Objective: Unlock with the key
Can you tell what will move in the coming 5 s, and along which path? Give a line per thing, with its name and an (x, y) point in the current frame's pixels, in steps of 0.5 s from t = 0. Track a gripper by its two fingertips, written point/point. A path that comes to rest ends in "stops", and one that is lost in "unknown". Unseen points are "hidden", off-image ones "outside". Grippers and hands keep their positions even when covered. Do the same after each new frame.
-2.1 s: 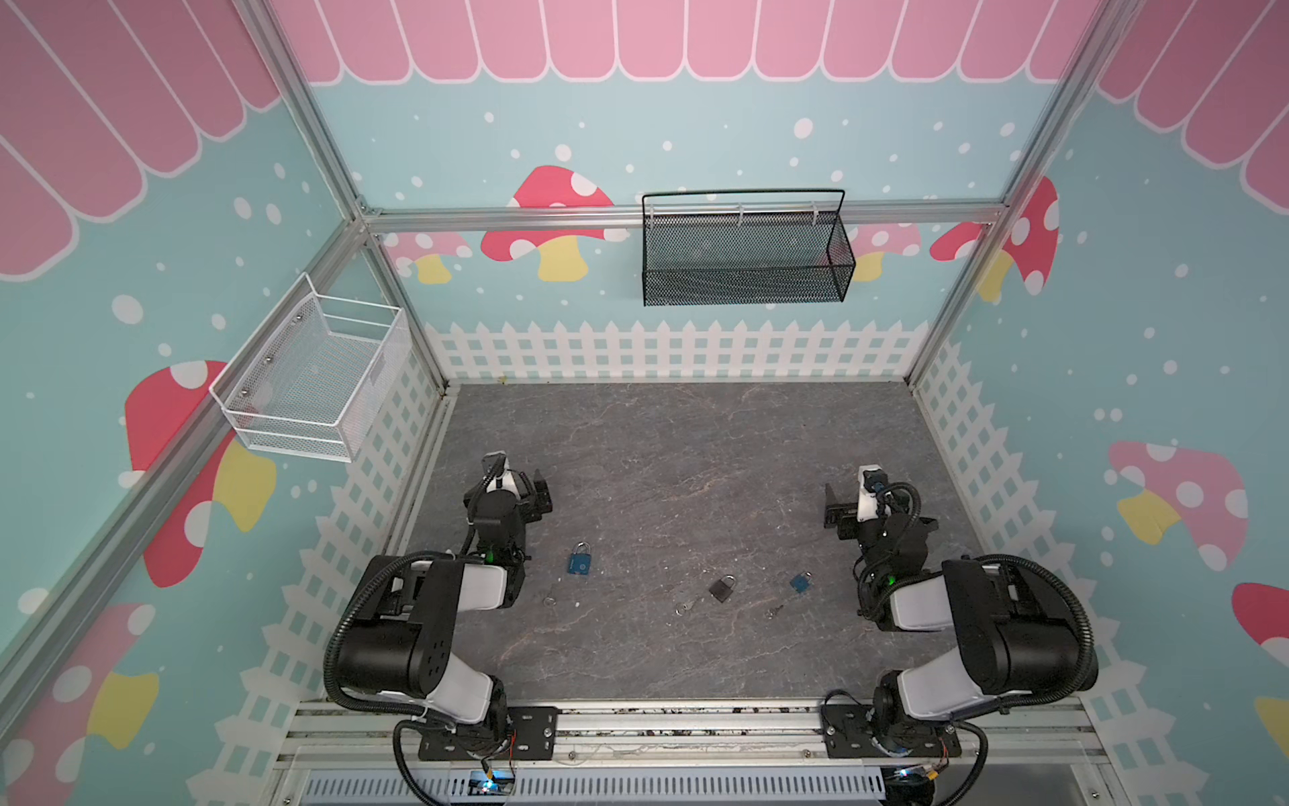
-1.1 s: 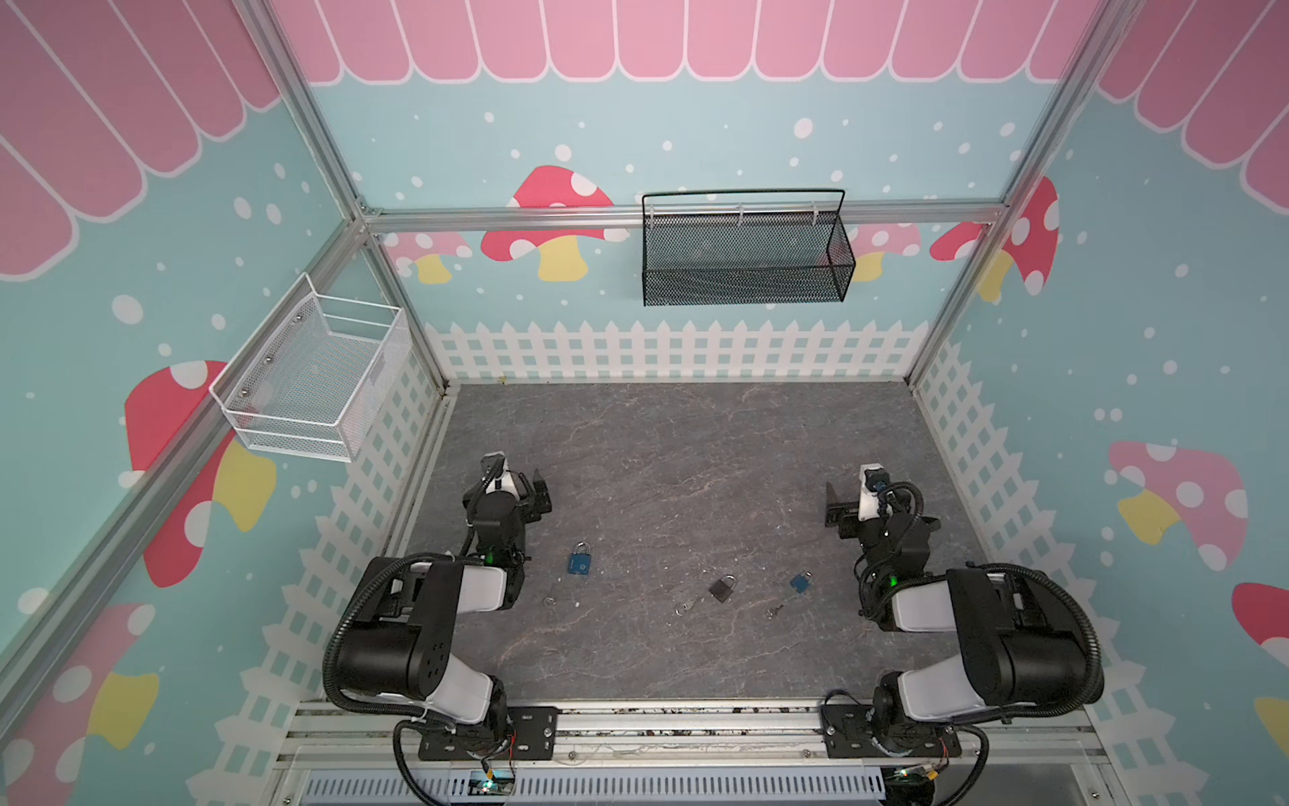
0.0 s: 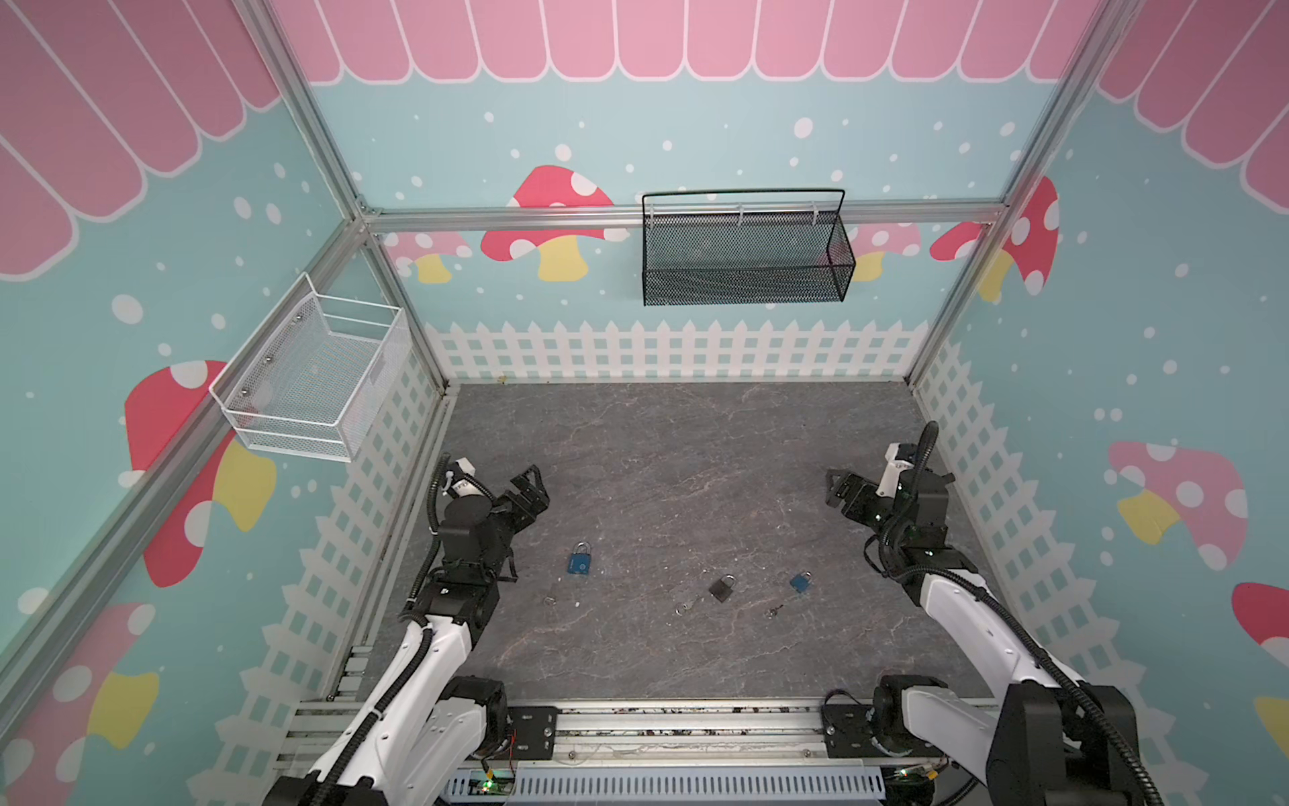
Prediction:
small silver key: (775, 609) (775, 609) hidden hidden hidden hidden hidden hidden hidden hidden (748, 537)
robot's left gripper: (496, 495)/(535, 469) (583, 522)/(626, 514) (628, 550)/(673, 552) (640, 555)/(686, 557) (639, 552)/(685, 553) (645, 551)/(690, 551) (656, 554)/(701, 554) (661, 553)/(706, 554) (663, 552)/(709, 553) (663, 547)/(705, 541) (680, 523)/(717, 515)
robot's right gripper: (838, 471)/(874, 493) (769, 515)/(807, 526) (751, 591)/(784, 600) (748, 610)/(780, 620) (737, 600)/(768, 606) (741, 603)/(771, 606) (753, 614)/(771, 617) (759, 618)/(768, 619) (762, 615)/(762, 615) (763, 589)/(763, 589) (749, 538)/(749, 538)

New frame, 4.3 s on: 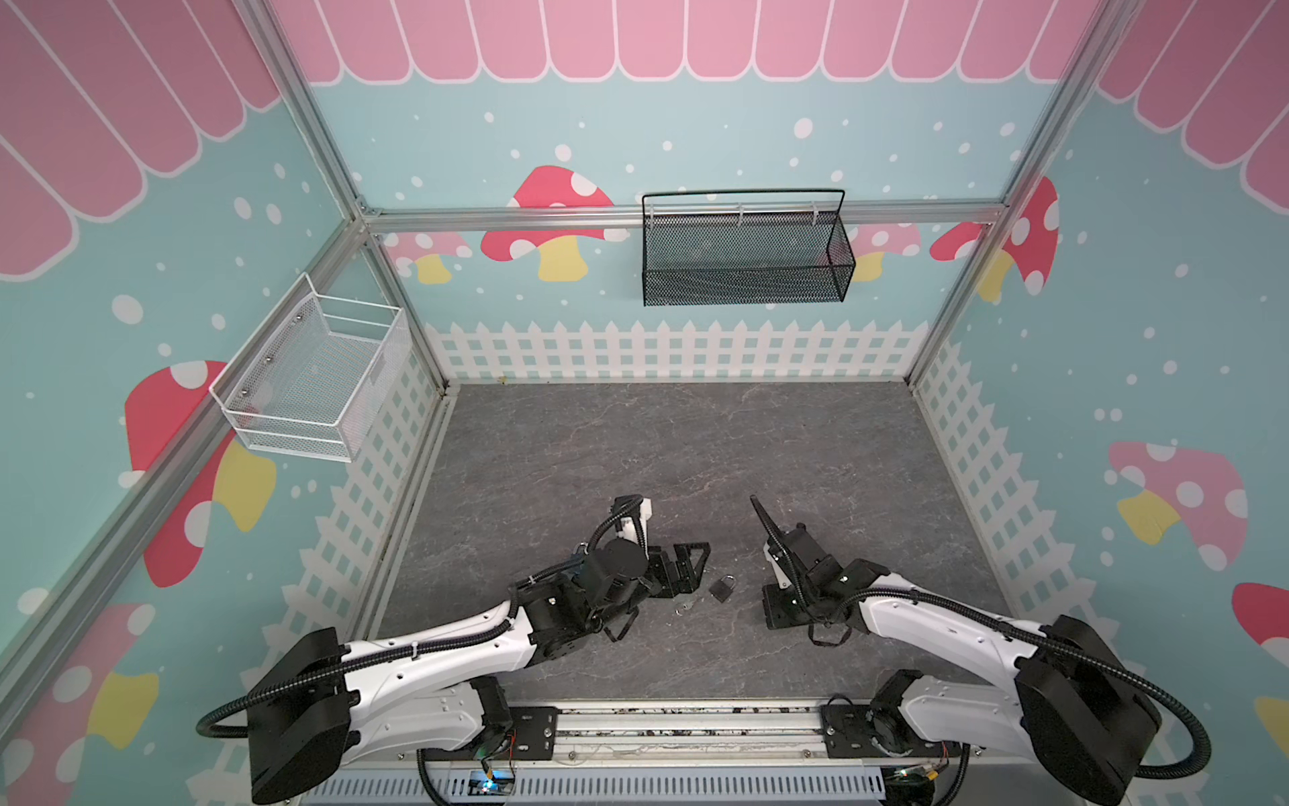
small silver key: hidden (753, 542) (740, 529) (736, 524) (735, 524) (735, 521) (736, 507) (737, 491) (737, 478) stops
robot's left gripper: (664, 550)/(708, 549) (664, 541)/(703, 532) (706, 511)/(733, 505) (731, 511)/(745, 509) (735, 506)/(740, 504) (736, 505)/(737, 505) (728, 484)/(728, 484) (735, 463)/(735, 463) (742, 458)/(742, 458) stops
robot's right gripper: (764, 609)/(765, 609) (756, 554)/(756, 554) (741, 531)/(741, 531) (737, 529)/(737, 529) (735, 530)/(735, 530) (736, 529)/(736, 529) (728, 518)/(744, 506) (741, 503)/(743, 497) (743, 488)/(742, 484) stops

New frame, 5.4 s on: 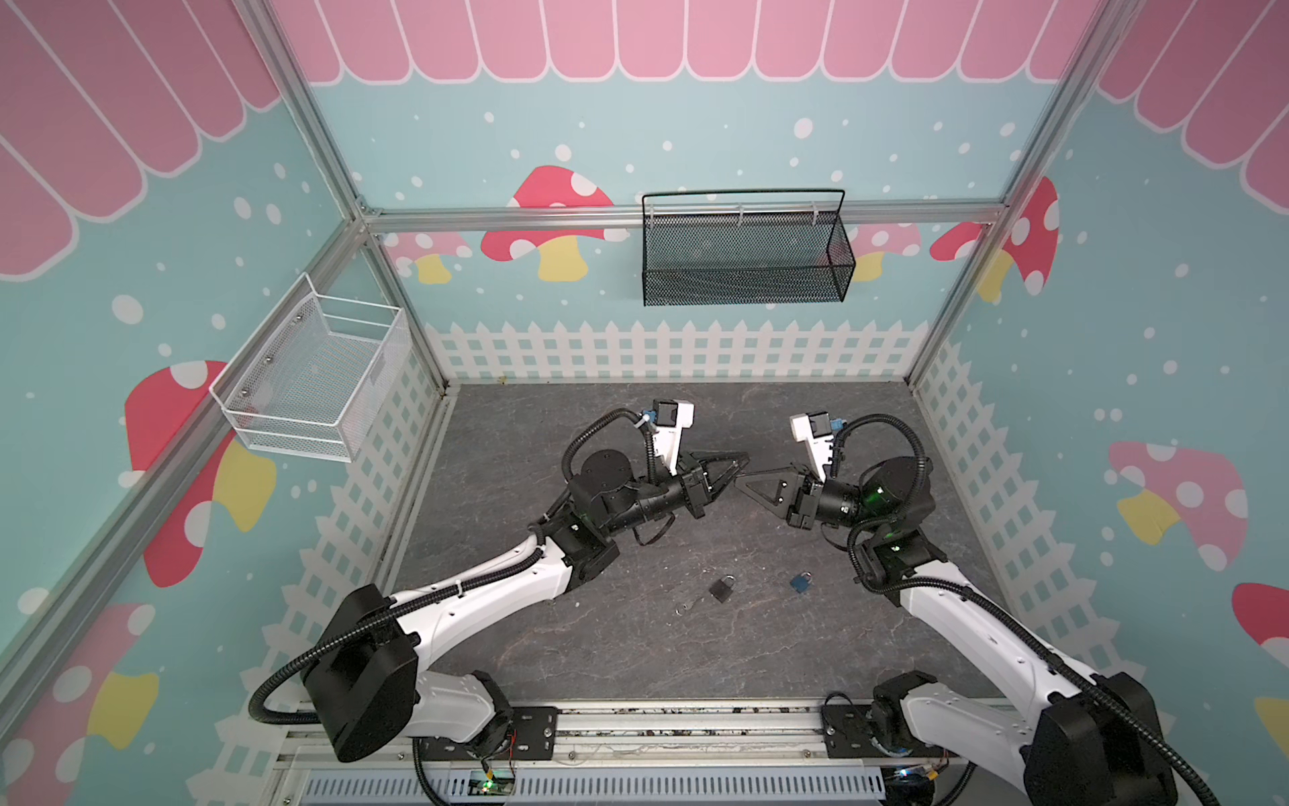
small silver key: (741, 472) (750, 469) (784, 472) (814, 486) hidden hidden hidden hidden hidden hidden (777, 509)
robot's left gripper: (747, 458)/(747, 458) (732, 452)/(747, 462) (728, 503)/(756, 512) (778, 552)/(807, 570) (791, 571)/(815, 592) (792, 577)/(812, 596) (793, 576)/(808, 590) (795, 578)/(804, 586) (790, 575)/(798, 581) (776, 556)/(785, 560) (708, 534)/(718, 531)
robot's right gripper: (740, 484)/(740, 484) (740, 485)/(740, 485) (799, 480)/(799, 480) (822, 500)/(822, 500) (842, 505)/(842, 505) (845, 509)/(845, 509) (846, 511)/(846, 511) (845, 510)/(845, 510) (844, 509)/(844, 509) (840, 509)/(840, 510) (785, 515)/(785, 515)

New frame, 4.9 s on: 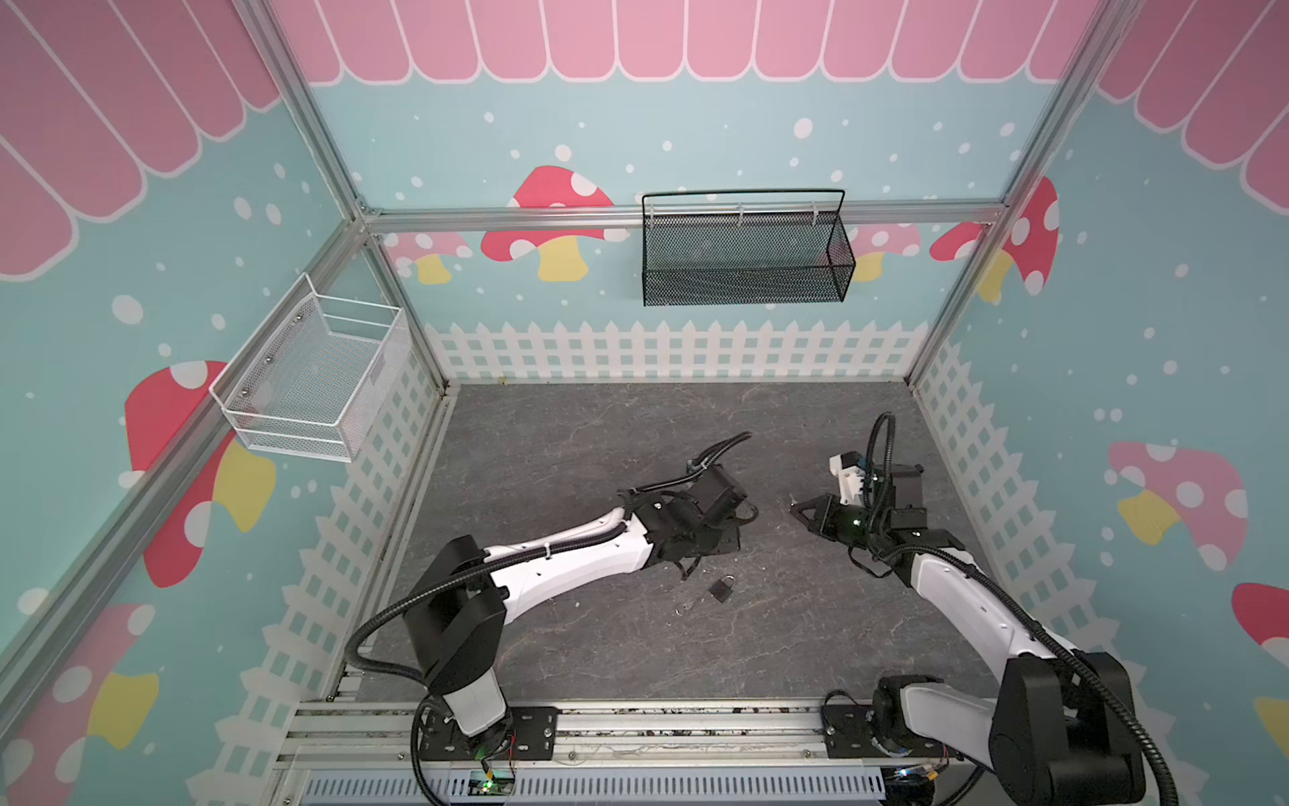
small silver key: (790, 500) (726, 544) (696, 553) (687, 550) hidden hidden hidden hidden hidden hidden hidden
robot's left gripper: (721, 534)/(731, 533) (689, 531)/(697, 525) stops
robot's right gripper: (798, 509)/(798, 509) (728, 552)/(728, 552) (697, 563)/(697, 563) (690, 556)/(690, 556) (687, 553)/(687, 553) (685, 549)/(685, 549) (685, 548)/(686, 548) (685, 546)/(685, 546) (683, 542)/(683, 542) stops

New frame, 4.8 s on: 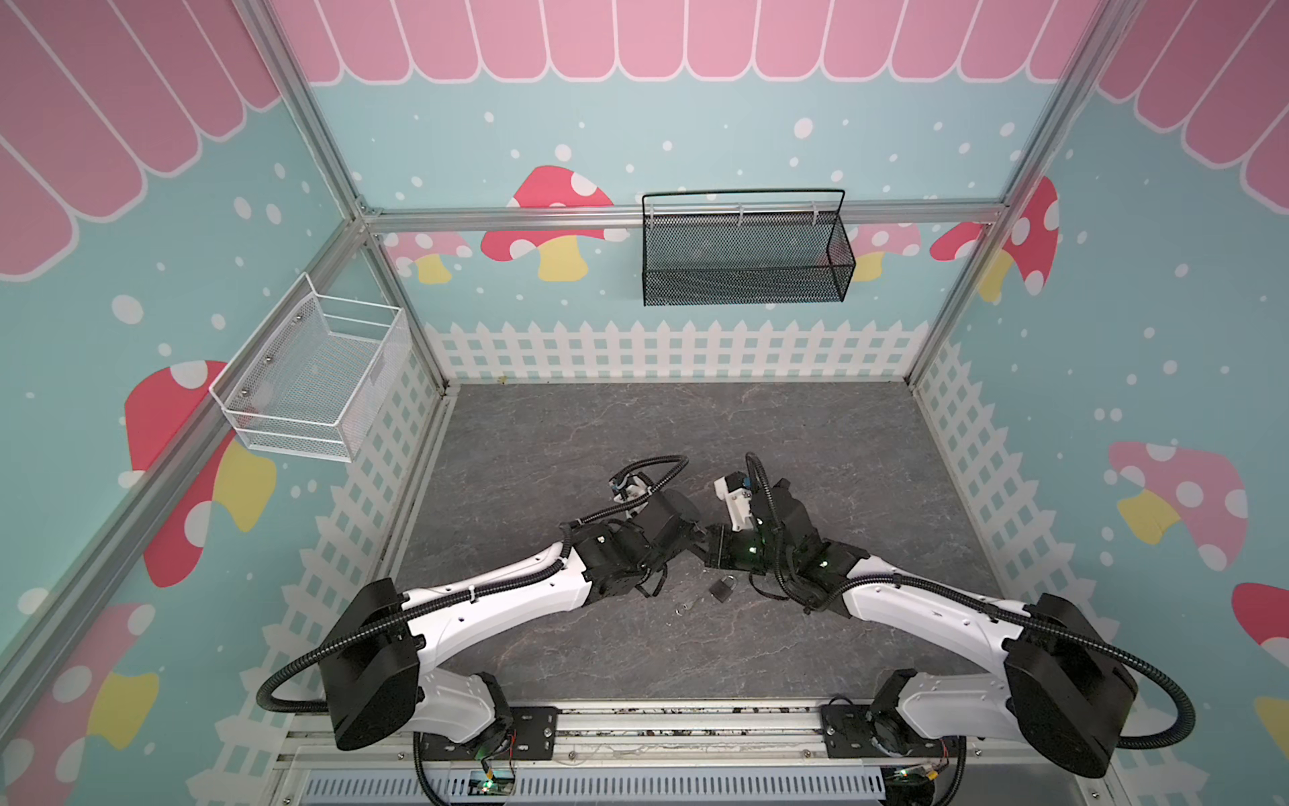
robot's left gripper: (677, 528)/(684, 523) (686, 530)/(694, 525) (680, 522)/(687, 516) (672, 516)/(678, 510) (668, 516)/(674, 510) (665, 518)/(672, 512) (659, 501)/(667, 497) (652, 512)/(661, 515) (668, 514)/(676, 520) stops
robot's right gripper: (684, 538)/(684, 538) (692, 537)/(692, 538) (687, 529)/(687, 529) (681, 525)/(681, 525) (678, 526)/(678, 526) (677, 528)/(677, 528) (690, 507)/(699, 507) (717, 488)/(735, 484) (693, 490)/(716, 483) (672, 493)/(697, 483) (672, 488)/(700, 478)

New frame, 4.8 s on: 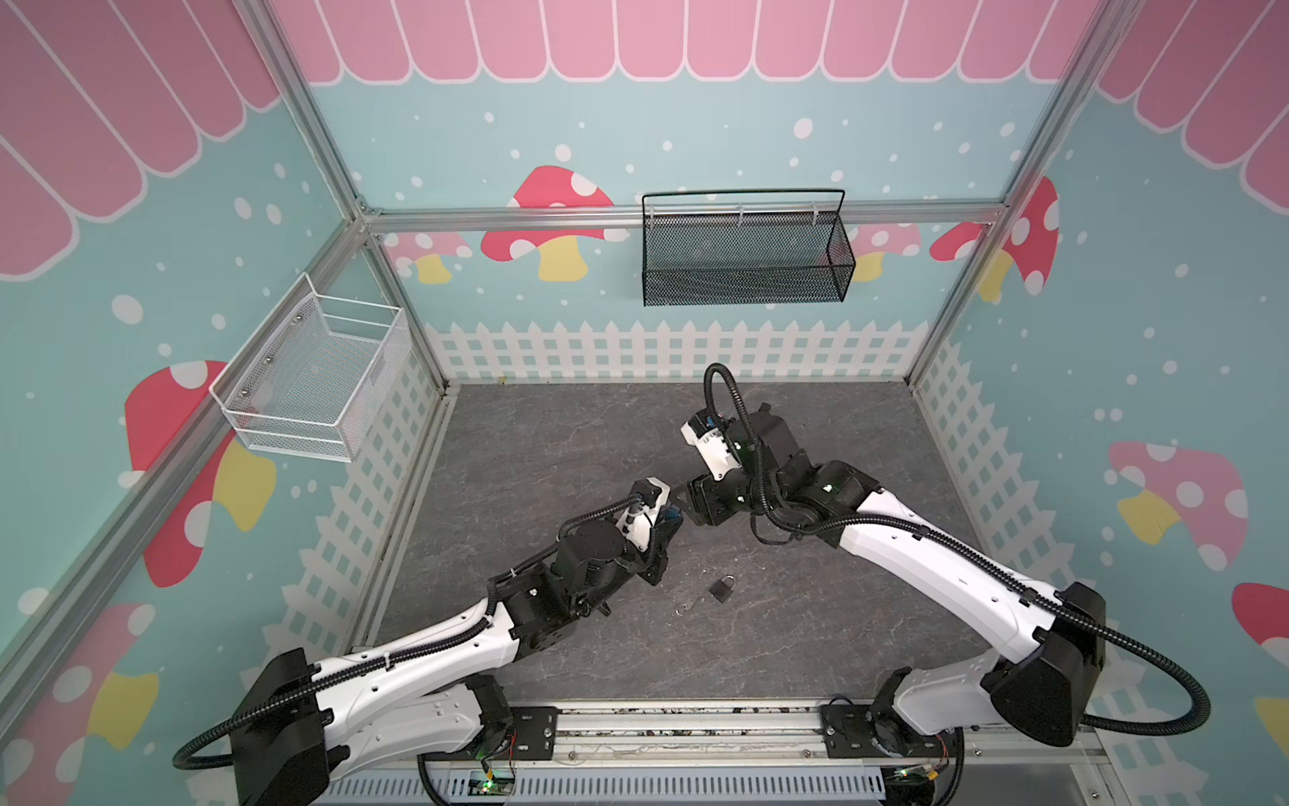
small blue padlock: (671, 514) (674, 513) (677, 511) (671, 508) (652, 504) hidden hidden hidden (632, 518) stops
robot's left gripper: (671, 513)/(679, 519) (671, 514)/(679, 519) (671, 512)/(679, 518) (663, 510)/(672, 515) (634, 502)/(643, 503) (629, 511)/(637, 510) (628, 516)/(636, 515) (625, 520)/(638, 519) (619, 508)/(639, 506) (619, 524)/(641, 521) (607, 541)/(629, 538)
robot's right gripper: (670, 492)/(697, 482) (676, 485)/(708, 475) (681, 492)/(714, 481) (696, 490)/(730, 479) (687, 471)/(729, 462) (678, 446)/(717, 439) (677, 442)/(714, 435) (686, 436)/(723, 429) (690, 458)/(727, 451) (685, 526)/(722, 521) (675, 609)/(714, 607)

